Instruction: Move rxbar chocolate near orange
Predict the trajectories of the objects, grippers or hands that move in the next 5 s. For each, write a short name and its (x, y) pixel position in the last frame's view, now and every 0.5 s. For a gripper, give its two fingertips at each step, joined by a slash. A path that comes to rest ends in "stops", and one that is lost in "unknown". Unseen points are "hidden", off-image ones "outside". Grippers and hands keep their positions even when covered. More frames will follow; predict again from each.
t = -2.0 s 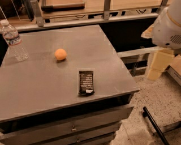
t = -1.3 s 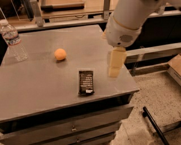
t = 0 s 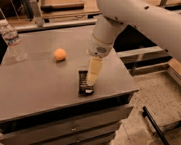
black rxbar chocolate bar: (86, 83) (86, 83) (86, 83) (86, 83) (86, 83) (86, 85) (86, 84) (84, 79) (83, 75) (83, 70) (83, 66)
robot gripper with yellow fingers: (90, 84)/(87, 52) (88, 98)/(84, 62) (88, 101)/(84, 65) (89, 101)/(85, 66) (89, 101)/(85, 67) (87, 95)/(84, 72) (86, 93)/(84, 75) (84, 86)/(83, 74) (83, 79)/(82, 73) (84, 71)/(82, 68) (84, 67)/(83, 64)

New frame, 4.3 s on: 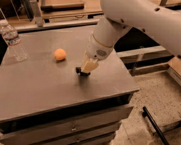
black rxbar chocolate bar: (83, 71) (83, 68) (84, 64) (86, 58) (86, 56) (81, 52) (74, 50) (74, 50) (73, 51) (73, 53) (74, 59)
robot gripper with yellow fingers: (84, 72)/(82, 70) (84, 68)/(82, 65) (84, 64)/(83, 61) (86, 59)/(85, 56) (87, 57)/(85, 54) (81, 53)/(81, 51) (75, 51)/(74, 49) (75, 51)/(74, 49) (75, 51)/(74, 49) (75, 55)/(74, 45) (75, 64)/(74, 34)

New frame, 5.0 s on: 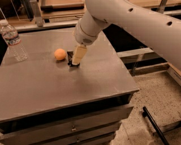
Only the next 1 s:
robot gripper with yellow fingers: (75, 64)/(74, 34) (79, 64)/(78, 29) (88, 57)/(88, 29)

